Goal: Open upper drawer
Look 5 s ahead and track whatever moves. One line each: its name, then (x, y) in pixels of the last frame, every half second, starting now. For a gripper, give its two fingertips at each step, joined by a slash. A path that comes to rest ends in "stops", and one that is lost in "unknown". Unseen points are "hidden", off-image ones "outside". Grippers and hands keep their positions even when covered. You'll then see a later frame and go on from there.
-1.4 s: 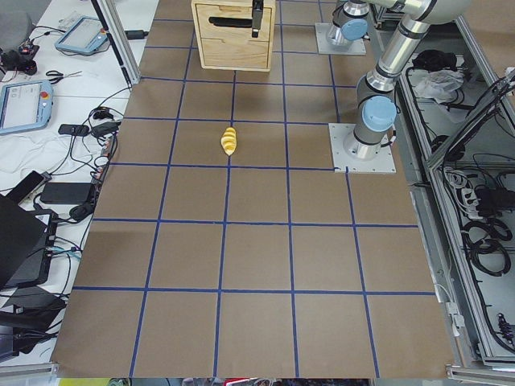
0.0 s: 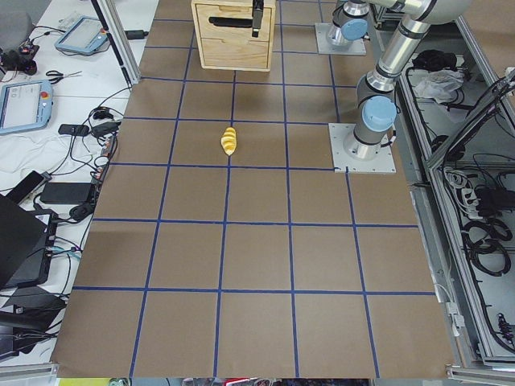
wooden drawer with black handle: (233, 23) (233, 23) (233, 23) (233, 23) (233, 23) (233, 23) (233, 23) (233, 23) (233, 30) (232, 39) (231, 45)
robot gripper: (255, 37)/(255, 34) (250, 38)/(251, 35) (245, 39)/(246, 36) (236, 39)/(236, 36) (233, 41)/(232, 38) (231, 44)/(229, 41) (228, 50)/(227, 47) (226, 56)/(224, 54) (223, 64)/(222, 61) (222, 69)/(220, 67) (226, 66)/(225, 63)

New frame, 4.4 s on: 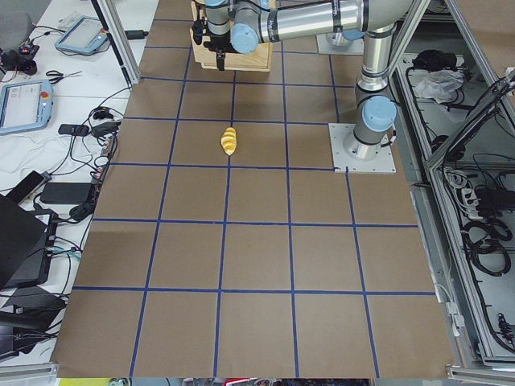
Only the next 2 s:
robot gripper: (221, 70)/(220, 68) (225, 67)/(223, 64) (232, 60)/(232, 57) (240, 53)/(240, 49) (245, 48)/(245, 45)

